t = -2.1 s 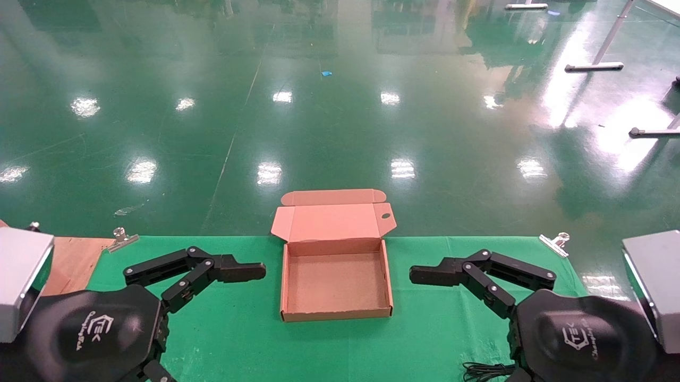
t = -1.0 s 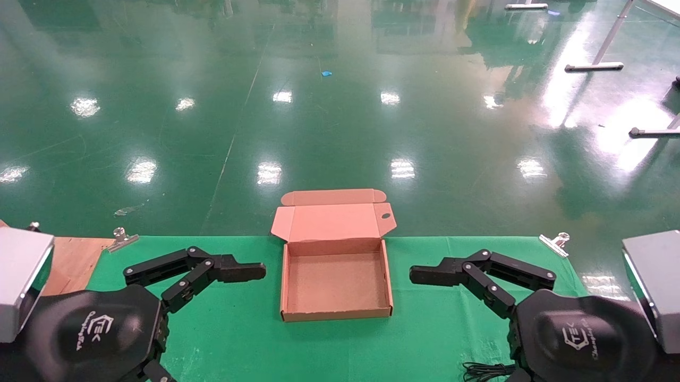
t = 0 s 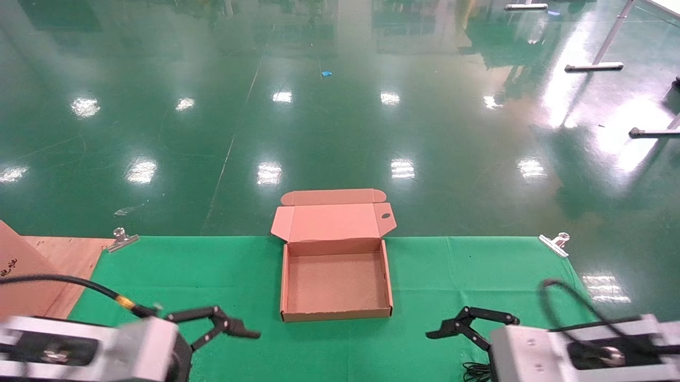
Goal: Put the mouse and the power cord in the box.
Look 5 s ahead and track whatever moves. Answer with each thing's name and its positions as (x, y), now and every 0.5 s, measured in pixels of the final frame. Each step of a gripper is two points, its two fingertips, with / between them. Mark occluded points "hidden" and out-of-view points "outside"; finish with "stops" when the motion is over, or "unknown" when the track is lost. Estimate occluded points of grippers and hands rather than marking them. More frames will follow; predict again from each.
black wired mouse: (574, 379) (574, 379) (574, 379) (574, 379) (574, 379) (571, 377) (560, 370) (549, 362) (493, 324) (459, 276) (446, 242)
black bundled power cord: hidden hidden hidden hidden hidden hidden hidden (193, 367) (200, 321) (225, 249) (257, 203)
robot's left gripper: outside/(251, 343) outside/(210, 352) outside/(202, 376) outside/(198, 381) outside outside outside outside/(185, 381) (185, 321)/(189, 311) (208, 252)/(212, 243) (242, 200)/(245, 189)
robot's right gripper: outside/(430, 362) outside/(475, 346) outside/(480, 350) outside/(492, 356) outside/(495, 358) outside/(494, 368) outside/(495, 378) (493, 360)/(491, 355) (479, 303)/(477, 298) (451, 237)/(449, 233) (428, 197)/(426, 192)

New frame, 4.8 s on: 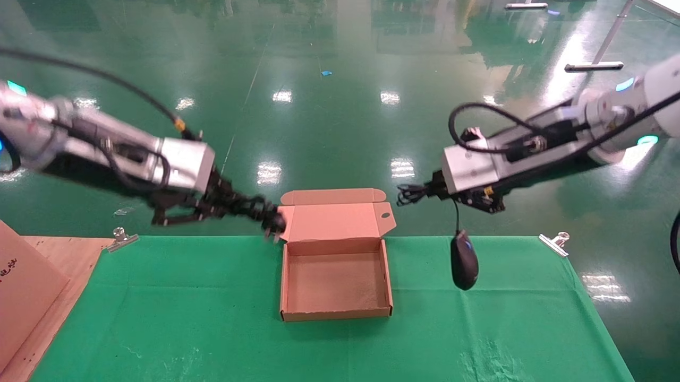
black wired mouse: (459, 253) (426, 227) (405, 223) (460, 258) (438, 250) (461, 271) (427, 244) (377, 255) (335, 266) (320, 282) (320, 291)
black bundled power cord: (245, 208) (275, 196) (312, 196) (339, 222) (350, 261) (349, 270) (344, 278) stops
robot's left gripper: (228, 215)/(231, 205) (259, 195)/(262, 185) (299, 200)/(300, 191) (334, 228)/(333, 221) (343, 262)/(343, 254) (344, 267)/(344, 258) (340, 260)/(341, 242) (294, 259)/(294, 221) (218, 261)/(215, 212) (193, 262)/(189, 214) (192, 261)/(188, 214)
robot's right gripper: (435, 208)/(433, 203) (423, 193)/(422, 188) (427, 200)/(426, 195) (448, 217)/(447, 212) (457, 228)/(455, 223) (453, 234)/(452, 230) (427, 222)/(426, 217) (368, 215)/(366, 211) (317, 237)/(316, 233) (319, 252)/(318, 249) (338, 262)/(336, 258)

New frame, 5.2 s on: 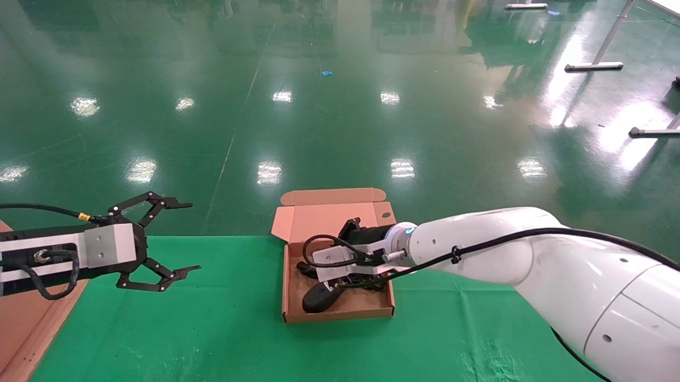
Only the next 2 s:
robot's left gripper: (192, 261)/(188, 214) (194, 261)/(190, 214) (218, 266)/(210, 215) (241, 278)/(230, 220) (253, 304)/(245, 236)
robot's right gripper: (338, 263)/(336, 257) (338, 271)/(334, 254) (331, 313)/(331, 278) (326, 336)/(336, 287) (346, 343)/(359, 284)

